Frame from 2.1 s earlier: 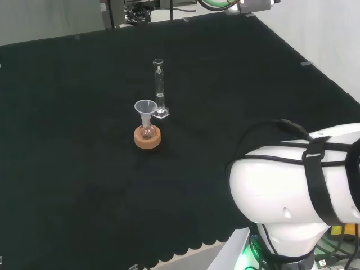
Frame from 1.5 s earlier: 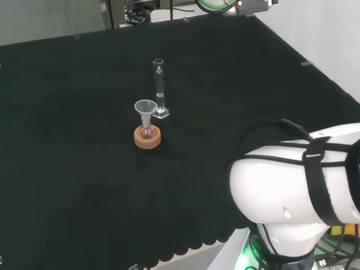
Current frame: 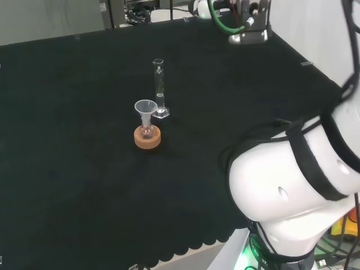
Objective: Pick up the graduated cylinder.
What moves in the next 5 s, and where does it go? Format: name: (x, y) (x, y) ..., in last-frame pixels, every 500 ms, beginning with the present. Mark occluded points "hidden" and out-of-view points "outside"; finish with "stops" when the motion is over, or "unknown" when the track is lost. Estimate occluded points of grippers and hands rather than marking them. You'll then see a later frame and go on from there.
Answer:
robot's hand: outside (186, 23) (179, 28) (178, 25) (174, 63) (177, 65) (174, 75) (167, 77) (161, 81) (159, 82) (157, 81)

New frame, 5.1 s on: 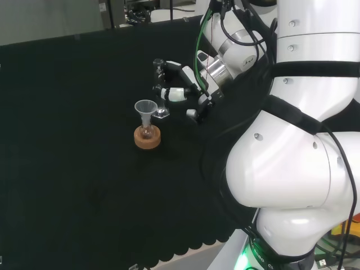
glass graduated cylinder: (160, 89) (160, 89) (160, 89) (162, 88) (163, 87) (164, 85) (166, 83) (168, 79) (172, 76) (178, 74) (183, 72)
robot's hand: (157, 81) (155, 84) (157, 84) (155, 82) (155, 84) (158, 85) (158, 84) (161, 82) (165, 77) (171, 77) (176, 78)

